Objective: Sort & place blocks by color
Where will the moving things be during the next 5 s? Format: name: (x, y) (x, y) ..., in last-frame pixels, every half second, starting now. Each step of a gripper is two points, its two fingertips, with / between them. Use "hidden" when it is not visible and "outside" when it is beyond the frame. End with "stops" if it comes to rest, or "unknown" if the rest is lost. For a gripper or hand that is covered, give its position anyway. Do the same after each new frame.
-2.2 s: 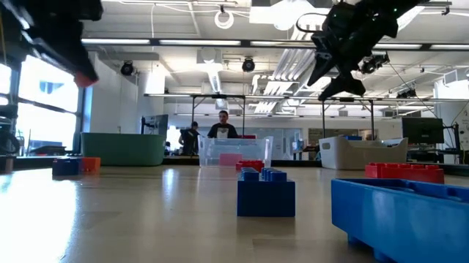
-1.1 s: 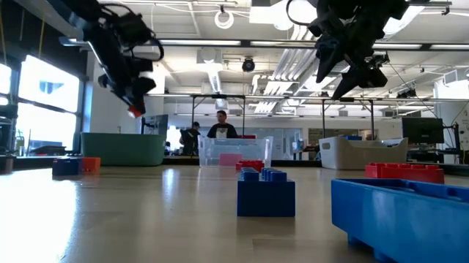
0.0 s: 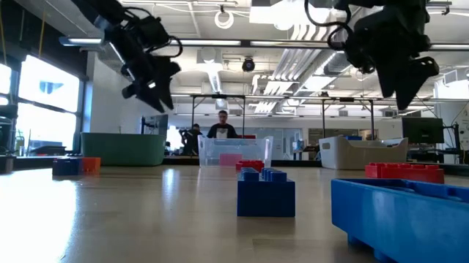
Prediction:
red block: (419, 174) (419, 174) (419, 174) (416, 174) (357, 138) (295, 105) (277, 114) (259, 123) (248, 135) (247, 152) (247, 159)
red block: (230, 159) (230, 159) (230, 159) (230, 159) (230, 159) (230, 159) (230, 159) (230, 159) (227, 160) (221, 160) (218, 161)
robot's left gripper: (165, 111)/(173, 109) (187, 96)/(194, 89) (191, 91)/(200, 81) (191, 89)/(200, 81) (190, 92)/(197, 87) (189, 93)/(195, 90) (186, 94)/(191, 93) (183, 96)/(187, 96) (180, 99)/(184, 98) (155, 111)/(164, 108) (114, 131)/(122, 130)
robot's right gripper: (389, 99)/(402, 109) (419, 147)/(431, 152) (416, 171)/(424, 176) (430, 188)/(436, 189) (393, 162)/(398, 165) (281, 92)/(288, 98) (250, 76)/(256, 82) (238, 125)/(244, 129) (240, 128)/(250, 135) (229, 105)/(238, 116) (227, 77)/(234, 86)

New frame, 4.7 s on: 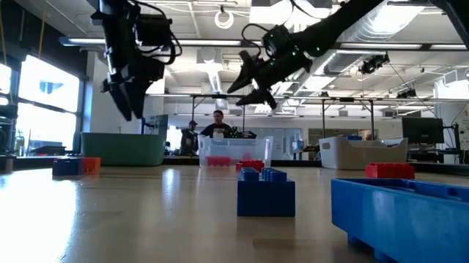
orange block: (86, 164) (86, 164) (86, 164) (86, 164) (87, 164) (109, 147) (140, 123) (129, 129) hidden hidden hidden
robot's left gripper: (130, 120)/(140, 119) (101, 138)/(106, 138) (88, 151)/(91, 153) (83, 166)/(83, 171) (85, 169)/(85, 170) (114, 152)/(114, 152) (151, 124)/(153, 123) (131, 128)/(135, 129) (125, 132)/(132, 135) (116, 137)/(127, 138) (126, 116)/(135, 118)
robot's right gripper: (227, 92)/(234, 103) (227, 72)/(235, 81) (230, 76)/(238, 84) (230, 77)/(239, 85) (227, 76)/(236, 85) (225, 69)/(234, 79) (218, 58)/(227, 70) (219, 62)/(230, 74) (242, 66)/(256, 80) (255, 36)/(273, 58) (273, 2)/(296, 32)

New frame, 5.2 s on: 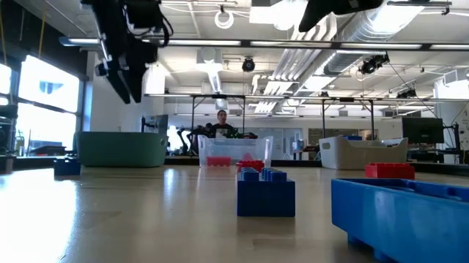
blue block: (409, 221) (409, 221) (410, 218) (412, 215) (413, 212) (360, 154) (307, 96) (316, 90) (338, 97) (343, 99) (345, 99)
robot's left gripper: (130, 103)/(139, 103) (116, 86)/(125, 81) (112, 85)/(121, 80) (112, 85)/(121, 80) (113, 85)/(120, 81) (113, 85)/(118, 80) (113, 92)/(117, 86) (123, 121)/(127, 119) (121, 138)/(126, 141) (118, 138)/(126, 142) (124, 139)/(134, 142)
robot's right gripper: outside/(302, 29) outside/(378, 56) (375, 101)/(444, 149) (405, 237)/outside (387, 217)/(405, 222) (287, 103)/(297, 107) (285, 86)/(291, 87) (308, 95)/(315, 95) (331, 100)/(337, 100) (335, 102)/(341, 102) (337, 103)/(342, 102)

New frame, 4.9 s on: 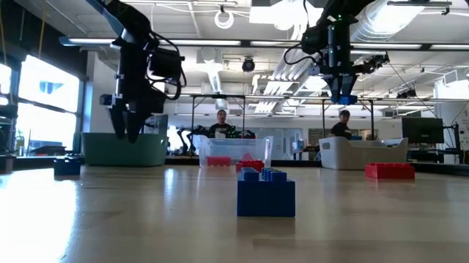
red block: (390, 171) (390, 171) (390, 171) (390, 171) (390, 171) (390, 171) (390, 171) (390, 171) (390, 171) (380, 166) (328, 141)
blue block: (344, 99) (349, 99) (352, 121) (355, 143) hidden hidden hidden hidden hidden hidden hidden
robot's left gripper: (122, 138)/(132, 142) (129, 137)/(139, 138) (139, 113)/(149, 111) (139, 91)/(148, 86) (140, 90)/(148, 83) (140, 90)/(148, 83) (144, 83)/(148, 71) (142, 81)/(147, 67) (142, 82)/(149, 70) (142, 82)/(150, 71) (148, 81)/(157, 71)
robot's right gripper: (337, 103)/(342, 102) (342, 102)/(347, 102) (342, 120)/(347, 119) (345, 129)/(354, 125) (344, 119)/(355, 116) (327, 95)/(335, 95) (311, 81)/(312, 89) (359, 117)/(348, 122) (397, 154)/(380, 156) (396, 180)/(381, 178) (348, 160)/(344, 161)

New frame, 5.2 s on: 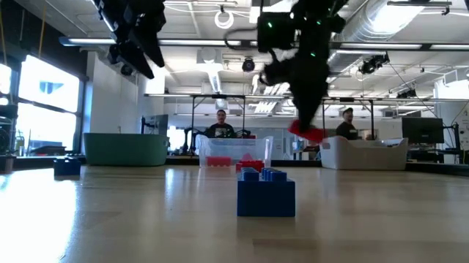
red block: (307, 131) (242, 95) (247, 129) (249, 156) (254, 161) stops
dark blue block: (67, 167) (67, 167) (67, 167) (67, 167) (67, 167) (67, 167) (67, 167) (67, 167) (73, 165) (92, 154) (147, 130)
robot's left gripper: (154, 78)/(163, 68) (158, 76)/(166, 68) (155, 78)/(165, 69) (128, 88)/(140, 80) (124, 84)/(111, 79) (105, 115)/(74, 116) (93, 148)/(57, 148) (87, 167)/(51, 168) (72, 173)/(54, 174) (91, 161)/(78, 163) (145, 139)/(141, 142)
robot's right gripper: (301, 134)/(300, 135) (234, 92)/(240, 95) (239, 124)/(245, 126) (236, 112)/(246, 115) (233, 93)/(242, 95) (235, 95)/(245, 98) (235, 94)/(245, 98) (239, 98)/(249, 102) (242, 101)/(252, 105) (239, 90)/(249, 104) (221, 81)/(233, 96)

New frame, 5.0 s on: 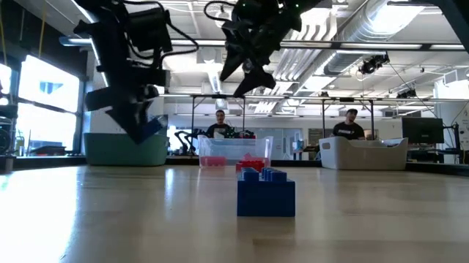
dark blue block: (147, 130) (169, 112) (191, 94) (213, 75) (218, 72) (221, 78) (237, 92) (278, 107) (328, 107) (353, 123) (365, 140)
robot's left gripper: (145, 139)/(141, 142) (186, 117)/(186, 119) (202, 103)/(200, 107) (216, 84)/(213, 90) (219, 79)/(216, 85) (219, 76)/(214, 87) (216, 77)/(213, 87) (213, 80)/(217, 84) (211, 82)/(218, 82) stops
robot's right gripper: (221, 81)/(233, 96) (209, 74)/(224, 90) (207, 71)/(223, 89) (206, 68)/(222, 87) (208, 73)/(216, 82) (212, 77)/(216, 82) (229, 90)/(234, 94) (280, 110)/(283, 111) (332, 112)/(335, 110) (355, 128)/(359, 127) (356, 137)/(365, 135)

